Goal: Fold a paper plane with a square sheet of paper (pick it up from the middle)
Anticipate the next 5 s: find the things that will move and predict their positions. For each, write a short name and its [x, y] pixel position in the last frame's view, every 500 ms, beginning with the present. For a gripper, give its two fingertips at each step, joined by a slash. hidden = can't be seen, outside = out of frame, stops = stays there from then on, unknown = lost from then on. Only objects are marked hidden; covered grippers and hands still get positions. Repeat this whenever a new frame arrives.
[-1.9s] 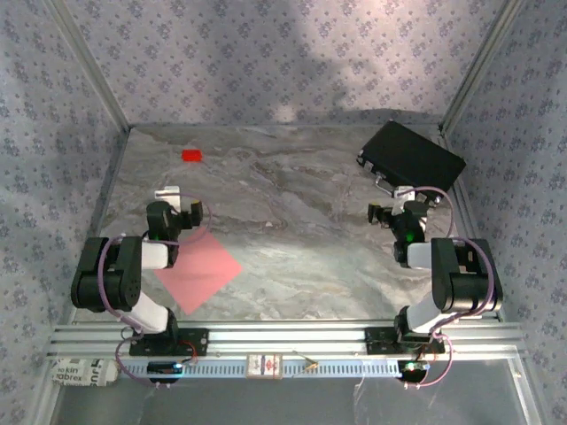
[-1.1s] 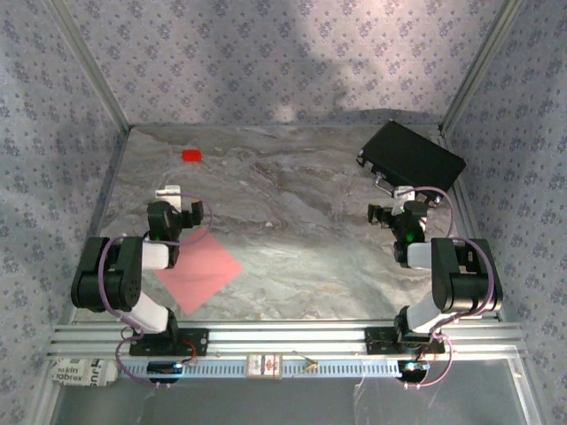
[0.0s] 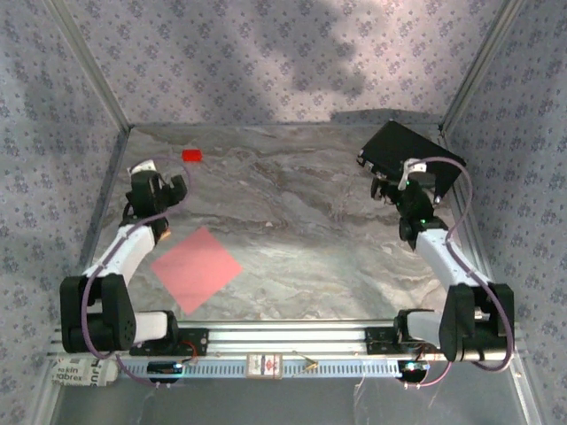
pink square sheet of paper: [197, 269] [197, 269] [197, 269] [197, 269] [227, 259] [252, 251] [253, 250] [261, 249] [270, 248] stops
robot's left gripper: [144, 192]/[175, 181] [168, 217]/[191, 199] [199, 266]/[223, 249] [198, 270]/[223, 254] [228, 259]/[256, 253] [248, 249]/[277, 250] [231, 254]/[260, 249] [244, 251]/[274, 251] [246, 240]/[276, 242] [250, 246]/[280, 244] [252, 246]/[283, 244]
robot's right gripper: [380, 181]/[411, 185] [351, 199]/[376, 210] [317, 226]/[343, 233] [297, 233]/[324, 237] [306, 226]/[334, 234] [316, 228]/[343, 239] [300, 232]/[328, 239] [300, 235]/[328, 243] [312, 232]/[338, 243] stops

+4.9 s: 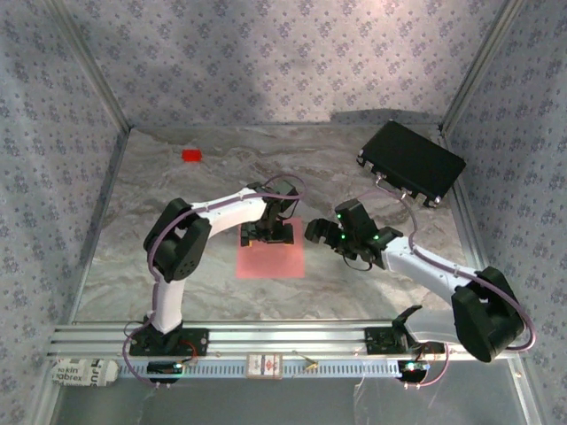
pink square sheet of paper: [270, 248] [270, 248] [270, 248] [270, 248] [270, 248] [269, 248] [268, 248] [268, 251] [287, 248] [293, 247] [299, 246]
robot's left gripper: [252, 245]/[283, 244] [253, 247]/[283, 246] [253, 248]/[283, 246] [253, 248]/[283, 246] [253, 248]/[283, 246] [253, 248]/[282, 246] [253, 248]/[280, 246] [260, 249]/[273, 249] [281, 247]/[289, 245] [303, 234]/[309, 229] [300, 244]/[306, 239]
robot's right gripper: [310, 233]/[335, 245] [309, 234]/[335, 246] [309, 235]/[335, 247] [309, 236]/[334, 248] [308, 236]/[334, 247] [307, 235]/[333, 246] [308, 235]/[334, 246] [309, 233]/[335, 243] [318, 227]/[345, 239] [331, 222]/[355, 234] [325, 225]/[348, 236]

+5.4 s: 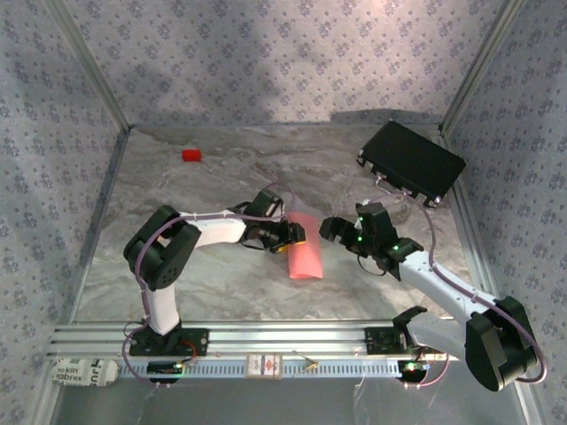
robot's left gripper: [291, 247]/[304, 241] [277, 243]/[292, 240] [274, 247]/[288, 244] stops

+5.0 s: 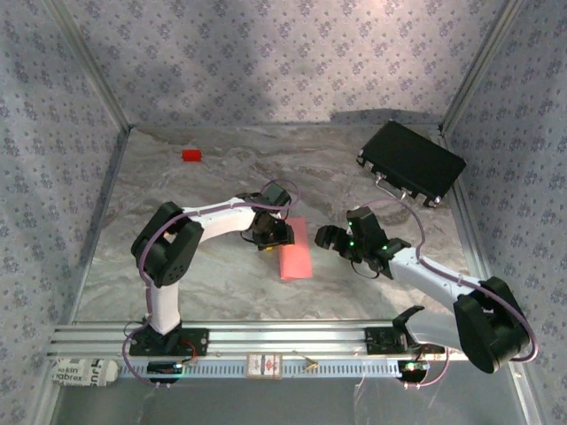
robot's left gripper: [272, 249]/[287, 246] [272, 249]/[287, 246] [272, 250]/[287, 247] [272, 250]/[287, 247] [274, 246]/[291, 243] [291, 237]/[292, 237] [295, 244]/[295, 244] [290, 250]/[290, 250] [291, 241]/[291, 241] [287, 241]/[287, 241] [286, 234]/[286, 234]
robot's right gripper: [319, 237]/[340, 247] [313, 242]/[328, 248] [305, 243]/[305, 243] [299, 246]/[299, 246] [301, 247]/[301, 247] [307, 246]/[308, 246] stops

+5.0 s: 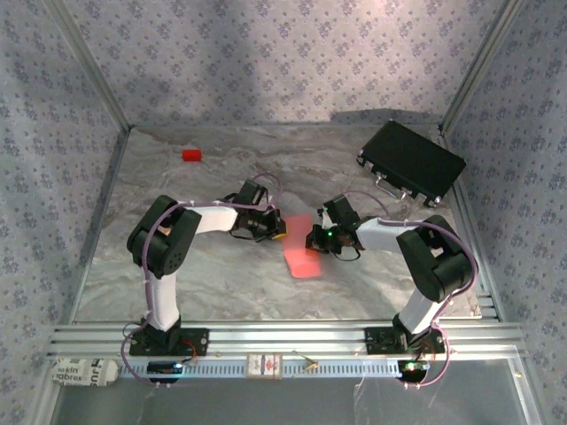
robot's left gripper: [286, 234]/[286, 234] [286, 232]/[286, 232] [287, 229]/[287, 229] [284, 225]/[284, 225] [283, 221]/[283, 221] [280, 216]/[280, 216] [272, 211]/[272, 211] [287, 243]/[288, 243] [290, 251]/[291, 250] [286, 257]/[286, 256] [294, 248]/[295, 248]

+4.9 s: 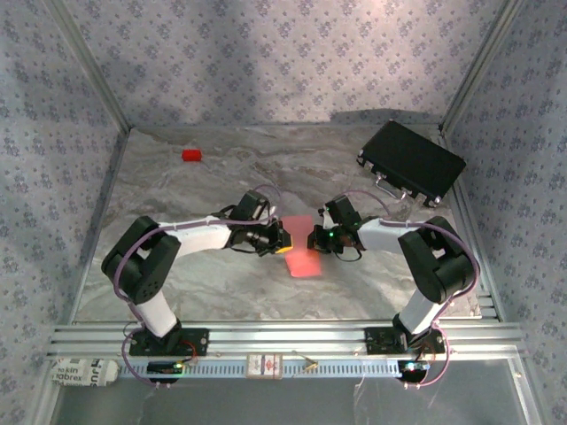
robot's left gripper: [292, 247]/[292, 247] [291, 262]/[291, 262] [292, 260]/[292, 259] [291, 270]/[291, 270] [291, 271]/[291, 271] [295, 274]/[296, 274] [294, 283]/[294, 283] [300, 261]/[300, 261] [294, 266]/[294, 266] [291, 275]/[291, 275] [295, 257]/[295, 257]

